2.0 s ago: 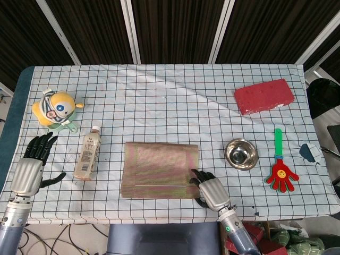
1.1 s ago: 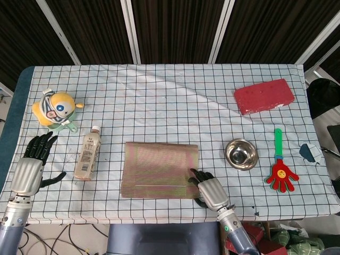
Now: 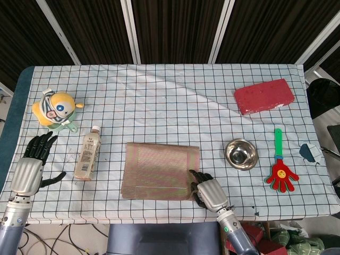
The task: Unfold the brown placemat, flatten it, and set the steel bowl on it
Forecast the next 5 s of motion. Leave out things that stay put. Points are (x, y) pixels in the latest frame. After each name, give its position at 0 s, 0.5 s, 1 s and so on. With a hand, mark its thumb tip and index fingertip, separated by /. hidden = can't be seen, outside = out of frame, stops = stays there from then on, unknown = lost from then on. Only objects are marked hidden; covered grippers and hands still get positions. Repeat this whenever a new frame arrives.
brown placemat: (160, 172) (160, 172) (164, 168) (167, 159) (168, 144) stops
left robot hand: (65, 173)/(56, 137) (65, 173)/(57, 136) (65, 172)/(57, 135) (65, 172)/(57, 135) (65, 172)/(58, 135) (65, 172)/(58, 135) (64, 173)/(58, 135) (63, 172)/(56, 135) (65, 176)/(65, 141) (91, 180)/(102, 153) (119, 189)/(135, 165)
right robot hand: (194, 193)/(192, 190) (191, 193)/(190, 189) (193, 161)/(192, 156) (193, 128)/(193, 121) (191, 105)/(193, 93) (190, 115)/(194, 85) (214, 147)/(216, 109) (248, 166)/(257, 127) (269, 173)/(284, 137) (267, 172)/(283, 136) (269, 170)/(285, 135)

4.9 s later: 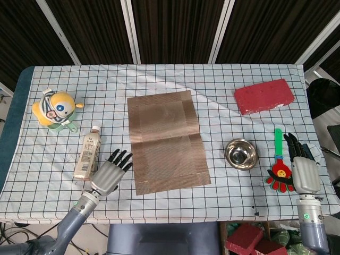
brown placemat: (167, 142) (167, 142) (167, 142) (167, 142) (168, 141) (168, 141) (168, 140) (169, 143) (168, 152) (160, 158) (146, 154)
left robot hand: (116, 188)/(132, 164) (131, 193)/(150, 168) (136, 193)/(155, 170) (136, 193)/(154, 173) (140, 192)/(154, 176) (143, 190)/(154, 176) (146, 188)/(155, 176) (154, 192)/(162, 183) (157, 201)/(164, 193) (133, 194)/(141, 185) (101, 166)/(106, 157)
right robot hand: (268, 171)/(284, 135) (271, 169)/(289, 134) (273, 168)/(291, 133) (273, 168)/(291, 133) (271, 168)/(290, 134) (271, 169)/(289, 135) (271, 169)/(288, 135) (272, 167)/(291, 134) (275, 165)/(295, 133) (274, 166)/(294, 134) (272, 167)/(290, 135)

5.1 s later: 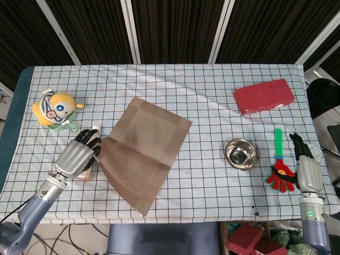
brown placemat: (142, 152) (129, 146) (123, 148) stops
left robot hand: (96, 158)/(99, 149) (78, 143)/(80, 131) (75, 154)/(78, 122) (54, 160)/(45, 124) (42, 159)/(23, 123) (42, 157)/(21, 120) (43, 155)/(22, 119) (42, 154)/(21, 118) stops
right robot hand: (272, 167)/(290, 135) (272, 167)/(290, 135) (270, 168)/(287, 134) (262, 159)/(274, 120) (243, 144)/(236, 102) (221, 134)/(206, 103) (206, 140)/(191, 116) (193, 139)/(177, 115) (188, 137)/(172, 115) (184, 139)/(169, 117) (181, 140)/(167, 119)

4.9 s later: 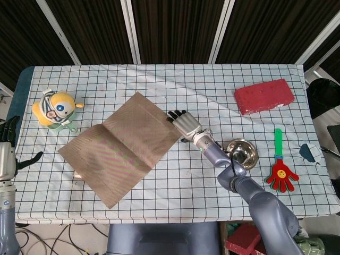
brown placemat: (122, 148) (122, 148) (121, 148) (120, 148) (120, 148) (121, 147) (124, 147) (132, 148) (143, 150) (151, 152) (154, 155)
left robot hand: (42, 153)/(19, 116) (41, 152)/(18, 116) (41, 152)/(18, 116) (41, 152)/(17, 116) (41, 152)/(17, 116) (41, 152)/(17, 116) (42, 152)/(18, 116) (45, 154)/(23, 118) (48, 155)/(27, 118) (49, 156)/(29, 119) (50, 157)/(31, 120)
right robot hand: (182, 140)/(167, 119) (179, 140)/(166, 118) (177, 141)/(165, 120) (174, 140)/(164, 121) (173, 139)/(165, 124) (173, 136)/(171, 132) (175, 134)/(173, 131) (183, 138)/(182, 135) (195, 140)/(194, 137) (203, 143)/(202, 139) (206, 154)/(205, 150)

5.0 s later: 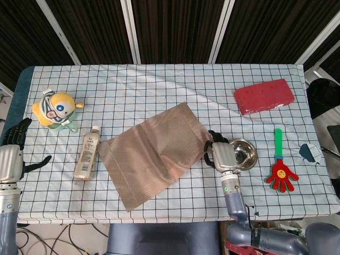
brown placemat: (154, 155) (158, 157) (163, 160) (167, 162) (166, 162) (163, 161) stops
steel bowl: (241, 155) (244, 155) (249, 155) (253, 155) stops
left robot hand: (50, 157)/(31, 120) (52, 157)/(32, 120) (53, 158)/(34, 120) (54, 159)/(36, 121) (55, 159)/(37, 121) (55, 158)/(37, 121) (54, 159)/(37, 121) (56, 161)/(40, 123) (65, 164)/(55, 126) (90, 163)/(93, 128) (123, 160)/(136, 131)
right robot hand: (206, 154)/(205, 150) (208, 162)/(208, 159) (213, 169)/(213, 165) (218, 173)/(219, 169) (216, 177)/(217, 173) (211, 177)/(211, 174) (209, 180)/(218, 159) (227, 175)/(240, 144) (252, 166)/(266, 134) (266, 162)/(281, 129) (273, 159)/(289, 127)

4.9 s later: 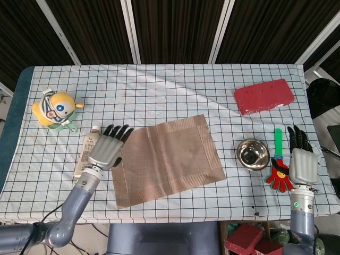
brown placemat: (164, 160) (164, 160) (164, 160) (164, 160) (164, 161) (165, 162) (165, 163) (167, 164) (172, 168) (173, 172) (168, 173)
left robot hand: (121, 158)/(132, 129) (135, 167)/(149, 138) (142, 166)/(156, 140) (147, 168)/(159, 145) (150, 170)/(161, 148) (154, 170)/(166, 150) (163, 174)/(176, 153) (170, 178)/(183, 157) (175, 182)/(188, 163) (174, 186)/(189, 169) (168, 186)/(184, 170)
right robot hand: (272, 159)/(288, 127) (275, 157)/(293, 126) (276, 157)/(294, 126) (276, 157)/(295, 126) stops

